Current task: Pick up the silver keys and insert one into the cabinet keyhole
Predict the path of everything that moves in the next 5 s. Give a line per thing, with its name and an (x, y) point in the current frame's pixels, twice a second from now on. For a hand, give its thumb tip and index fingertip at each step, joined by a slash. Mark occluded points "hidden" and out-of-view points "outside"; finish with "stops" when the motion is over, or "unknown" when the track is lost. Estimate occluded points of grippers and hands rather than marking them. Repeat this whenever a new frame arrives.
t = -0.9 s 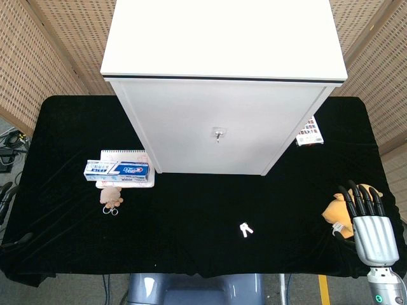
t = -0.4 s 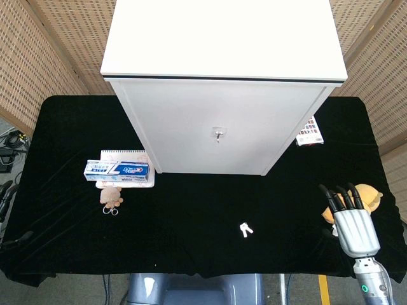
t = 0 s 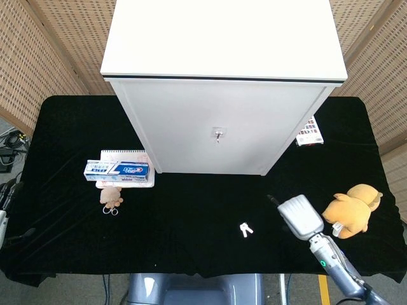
right robot hand: (284, 227)/(268, 196) (247, 227)/(238, 208) (242, 229)/(236, 218) (242, 228)/(238, 221) (242, 227)/(240, 222) (243, 226)/(240, 222) (243, 226)/(241, 222) (243, 224)/(240, 220) (240, 217)/(236, 215) (231, 198)/(226, 192) (226, 169)/(219, 161)

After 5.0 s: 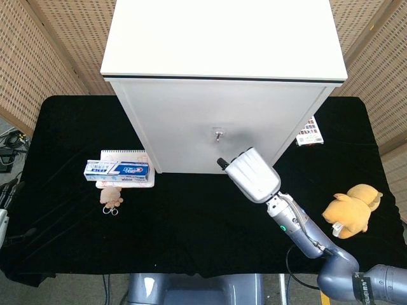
right robot hand: (226, 169)/(219, 161) (217, 156)/(210, 149) (211, 149)/(205, 142) (211, 146)/(205, 139) (216, 144)/(210, 137) (218, 144)/(212, 137) (220, 144)/(214, 137) (221, 143)/(216, 136) (222, 143)/(216, 135) (224, 145)/(215, 135) (249, 157)/(237, 139)

